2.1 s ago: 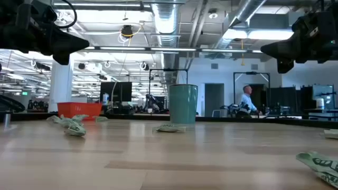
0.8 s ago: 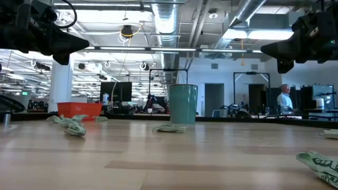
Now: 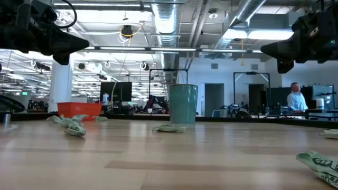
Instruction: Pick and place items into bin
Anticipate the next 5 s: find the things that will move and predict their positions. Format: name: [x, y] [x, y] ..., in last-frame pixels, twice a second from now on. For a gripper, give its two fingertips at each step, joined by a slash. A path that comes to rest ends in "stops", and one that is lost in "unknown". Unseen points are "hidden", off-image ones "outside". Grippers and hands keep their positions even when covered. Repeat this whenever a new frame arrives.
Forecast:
red plastic basket: [79, 111] [79, 111] [79, 111] [79, 111] [79, 111] [79, 111] [79, 111] [83, 111] [93, 111] [98, 111] [106, 112]
pale green packet: [100, 119] [100, 119] [100, 119] [100, 119] [100, 119] [100, 119] [100, 119] [102, 119] [109, 119] hidden hidden
pale green packet: [78, 119] [78, 119] [78, 119] [78, 119] [78, 119] [78, 119] [78, 119] [79, 119] [80, 119] [73, 120] [68, 120]
robot's left gripper: [88, 44]/[88, 44] [88, 44]/[88, 44] [88, 44]/[88, 44] [88, 43]/[88, 43] outside [98, 43]/[98, 43] [92, 93]/[93, 93] [95, 111]/[95, 111] [106, 111]/[106, 111] [109, 110]/[110, 110] [135, 104]/[135, 103]
robot's right gripper: [261, 51]/[261, 51] [261, 51]/[261, 51] [261, 51]/[261, 51] [259, 42]/[259, 42] [264, 23]/[264, 23] [262, 26]/[262, 26] [261, 32]/[261, 32] [259, 43]/[259, 43] stops

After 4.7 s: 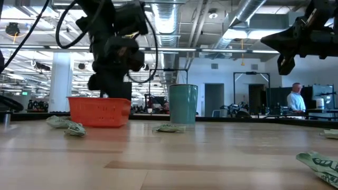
red plastic basket: [100, 111] [110, 112] [121, 112] [127, 112] stops
robot's left gripper: [125, 104]/[125, 103] [133, 112]/[133, 112] [156, 99]/[156, 99] [133, 87]/[133, 87] [121, 99]/[121, 99] [124, 103]/[124, 103] [124, 106]/[117, 106] [122, 113]/[111, 115] [124, 120]/[114, 122] [122, 122]/[115, 123] [111, 116]/[111, 116]

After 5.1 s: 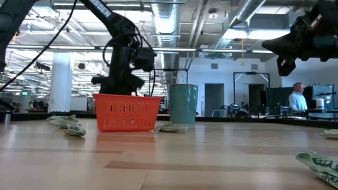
pale green packet: hidden [134, 70] [132, 86] [128, 103] [124, 119] [124, 122] stops
robot's left gripper: [111, 111]/[111, 111] [137, 71]/[137, 71] [133, 92]/[133, 92] [128, 97]/[127, 97] [119, 94]/[114, 92] [130, 49]/[127, 46] [125, 28]/[122, 25] [121, 33]/[119, 30] [122, 34]/[119, 32] [118, 43]/[115, 41] [117, 45]/[114, 43]
robot's right gripper: [262, 46]/[262, 46] [262, 46]/[262, 46] [262, 46]/[262, 46] [262, 45]/[262, 45] [263, 41]/[263, 41] [266, 24]/[266, 24] [255, 32]/[255, 32] [298, 76]/[298, 76] outside outside outside

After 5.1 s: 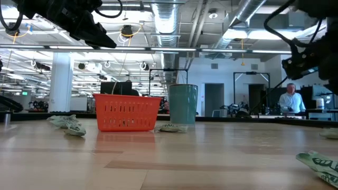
pale green packet: [332, 134] [330, 131] [269, 80] [187, 45] [151, 61] [131, 103] [123, 122] stops
pale green packet: [171, 128] [171, 128] [171, 128] [171, 128] [171, 128] [171, 128] [171, 128] [171, 128] [170, 128] [172, 125] [173, 89]
robot's left gripper: [117, 45]/[114, 43] [117, 45]/[114, 43] [116, 46]/[114, 44] [115, 50]/[113, 48] [114, 52]/[113, 51] [113, 55]/[111, 53] [111, 57]/[110, 55] stops
robot's right gripper: outside outside [295, 92]/[295, 92] [167, 27]/[167, 27] [140, 65]/[141, 67] [156, 71]/[158, 76] [188, 87]/[189, 88] [184, 108]/[187, 109] [177, 130]/[181, 130] [179, 130]/[180, 130] [188, 91]/[188, 91]

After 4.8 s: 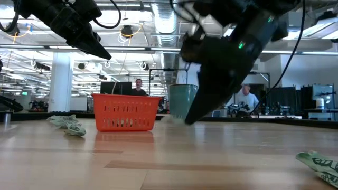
pale green packet: [176, 121] [165, 60] [144, 79] [130, 121] stops
robot's left gripper: [112, 57]/[110, 56] [112, 57]/[110, 56] [112, 57]/[111, 56] [111, 59]/[110, 58] [102, 79]/[101, 79] [102, 79]/[101, 78] [105, 75]/[104, 75] stops
robot's right gripper: [188, 122]/[188, 122] [167, 54]/[167, 55] [152, 69]/[152, 69] [148, 62]/[150, 68] [228, 82]/[229, 85] outside outside outside outside outside outside

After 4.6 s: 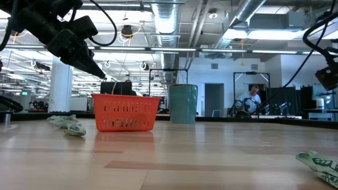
pale green packet: hidden hidden [184, 36] [146, 62] [135, 110] [134, 121] stops
pale green packet: [54, 119] [54, 119] [54, 119] [54, 119] [54, 119] [54, 119] [54, 119] [54, 119] [54, 119] [54, 119] [68, 111]
robot's left gripper: [105, 75]/[104, 75] [106, 75]/[105, 75] [106, 75]/[105, 75] [88, 84]/[90, 84] [68, 93]/[72, 91] [58, 96]/[62, 95] [42, 111]/[48, 111] [55, 113]/[62, 111] [45, 118]/[63, 116] [42, 125]/[60, 126] [53, 124]/[58, 124]
robot's right gripper: outside [325, 95]/[325, 95] [182, 41]/[182, 41] [142, 68]/[142, 68] [131, 70]/[131, 75] [164, 82]/[162, 88] [205, 85]/[203, 87] [235, 73]/[232, 75] [233, 72]/[230, 73] [231, 70]/[228, 71] [229, 82]/[226, 82]

